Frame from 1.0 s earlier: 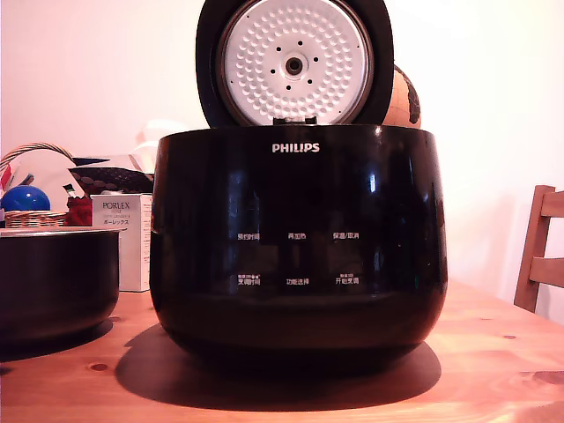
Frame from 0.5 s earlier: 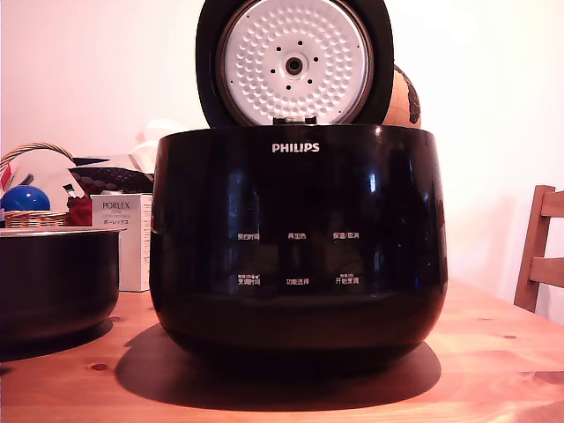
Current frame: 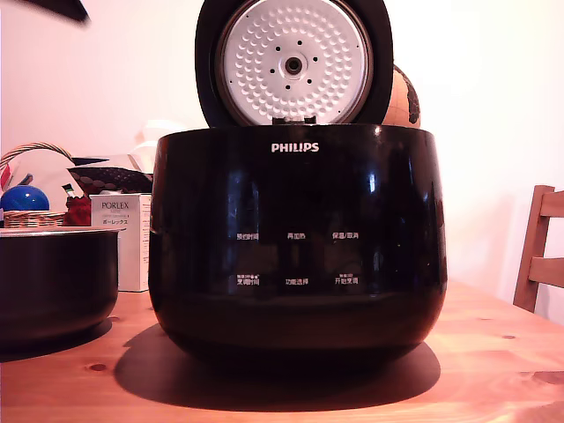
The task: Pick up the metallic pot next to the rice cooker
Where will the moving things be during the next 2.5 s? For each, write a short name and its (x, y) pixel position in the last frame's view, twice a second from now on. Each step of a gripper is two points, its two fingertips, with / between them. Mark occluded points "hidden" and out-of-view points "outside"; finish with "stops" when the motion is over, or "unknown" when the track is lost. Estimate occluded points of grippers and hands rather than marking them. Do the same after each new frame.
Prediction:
dark metallic pot: (42, 287) (42, 287) (42, 287) (37, 279) (31, 269) (25, 259)
black robot gripper: (87, 19)/(81, 21) outside (12, 199)/(2, 199) (10, 208)/(1, 208) (7, 220)/(1, 220) (4, 231)/(0, 231)

